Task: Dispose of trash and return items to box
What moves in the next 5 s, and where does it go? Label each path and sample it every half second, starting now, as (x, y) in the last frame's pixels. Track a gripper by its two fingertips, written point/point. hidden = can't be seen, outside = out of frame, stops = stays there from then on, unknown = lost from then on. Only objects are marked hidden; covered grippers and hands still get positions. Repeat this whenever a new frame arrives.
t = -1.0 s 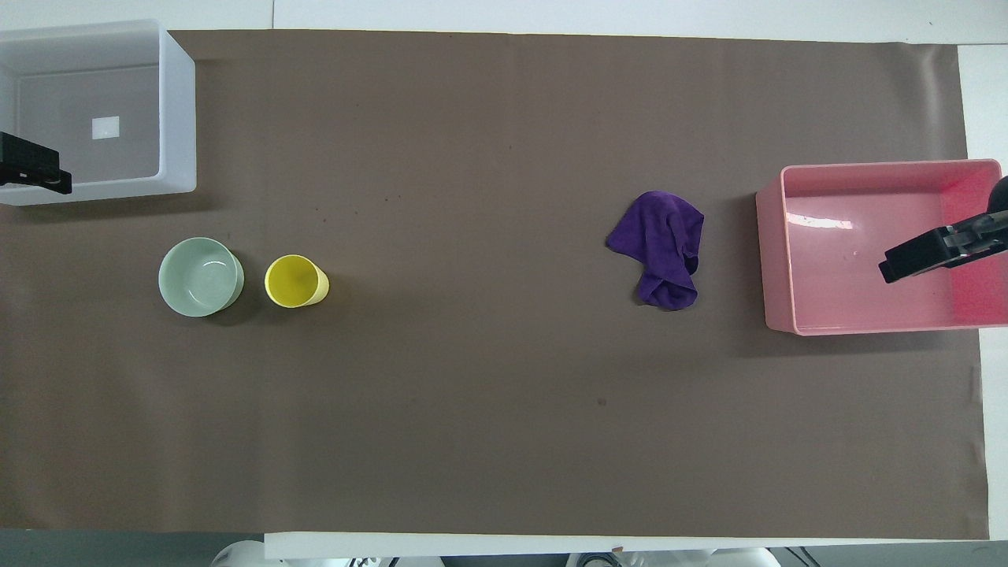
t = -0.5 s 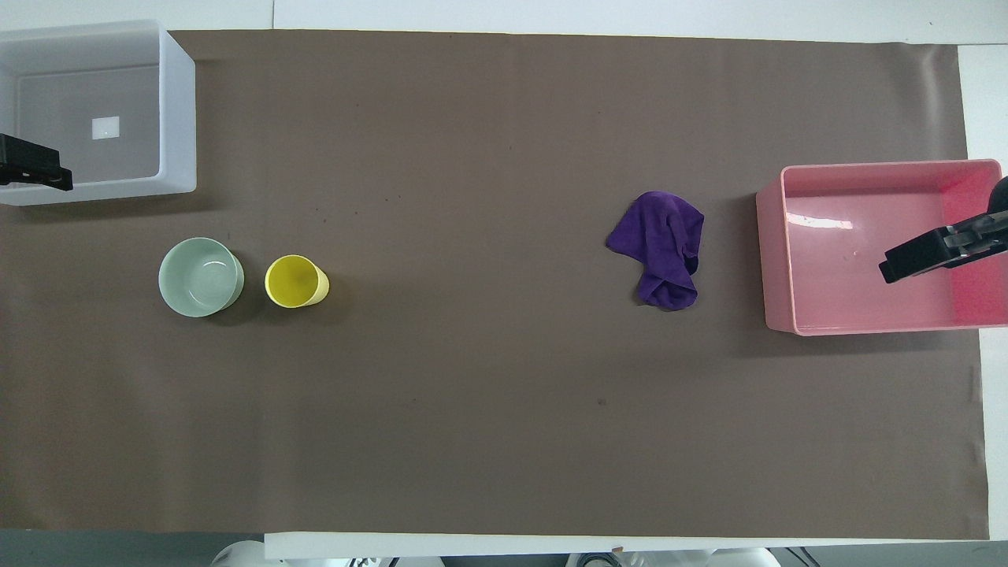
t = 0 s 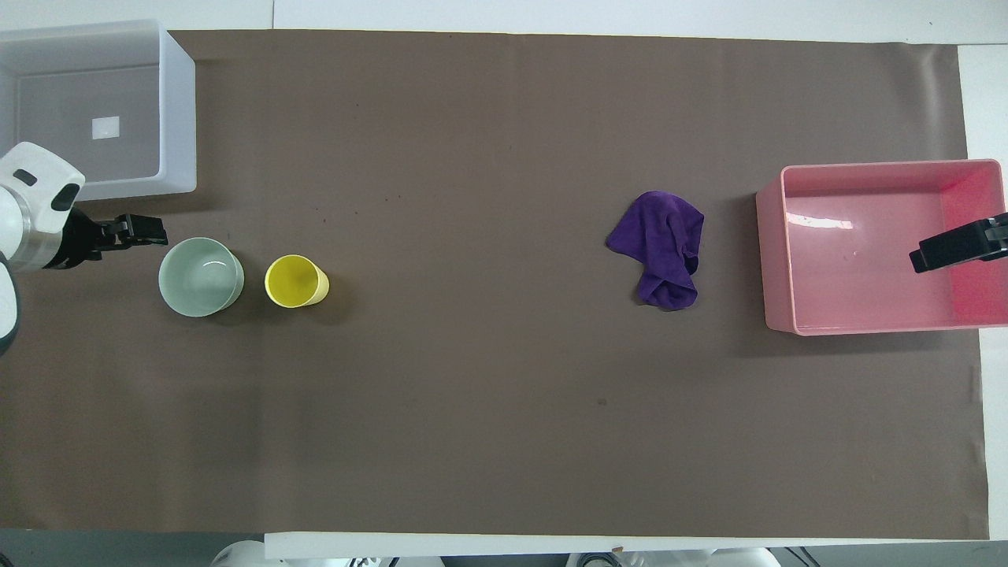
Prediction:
pale green bowl: (202, 277) (202, 277) (205, 275) (189, 270) (123, 211) (54, 107) (99, 100) (112, 106) stops
purple cloth: (660, 247) (660, 247) (660, 247) (660, 247) (674, 240) (748, 214) (854, 228) (857, 259) (841, 263) stops
robot's left gripper: (156, 235)/(94, 249) (196, 262)/(140, 275) (197, 273)/(169, 279) (176, 283)/(174, 283) (76, 222)/(73, 223) (23, 117)/(21, 118) (77, 112)/(70, 116) (74, 80)/(23, 104) (165, 193)/(100, 209) (273, 275)/(216, 283) (277, 288)/(255, 291)
robot's right gripper: (1004, 245)/(920, 264) (881, 206)/(807, 225) (757, 202)/(697, 216) (703, 227)/(657, 239) (676, 229)/(669, 231) (759, 196)/(752, 197) (898, 219)/(891, 220) (882, 250)/(869, 251) (909, 229)/(853, 235) (912, 207)/(846, 213) (982, 226)/(902, 236)

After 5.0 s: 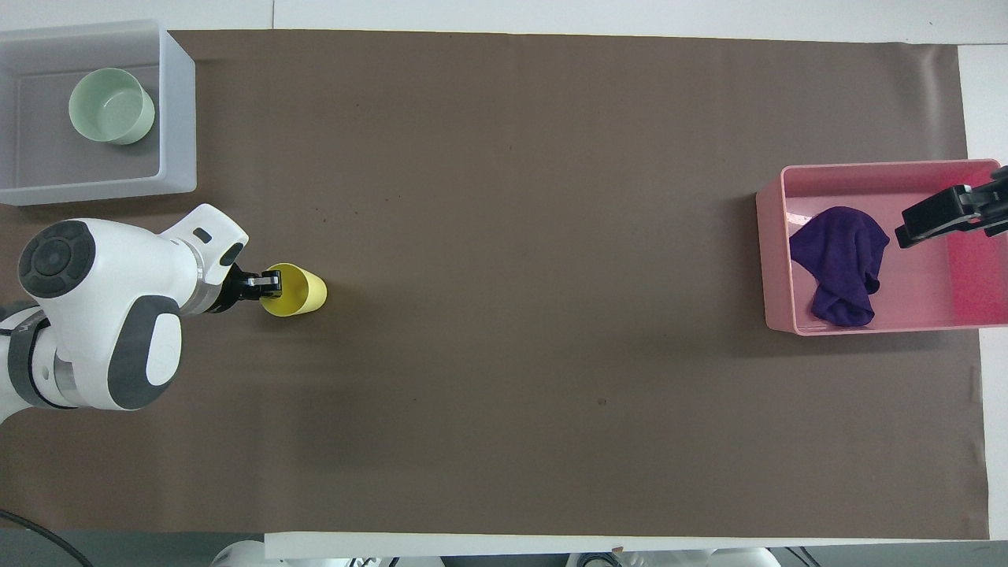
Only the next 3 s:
yellow cup: (293, 290) (276, 248) (138, 140) (93, 96) (101, 101) stops
robot's left gripper: (276, 287)/(256, 290) (240, 242)/(238, 243) (44, 110)/(41, 111) (77, 108)/(75, 109) (79, 86)/(48, 103) (76, 112)/(13, 136) (92, 218)/(10, 227)
robot's right gripper: (986, 228)/(905, 239) (1006, 259)/(920, 271) stops

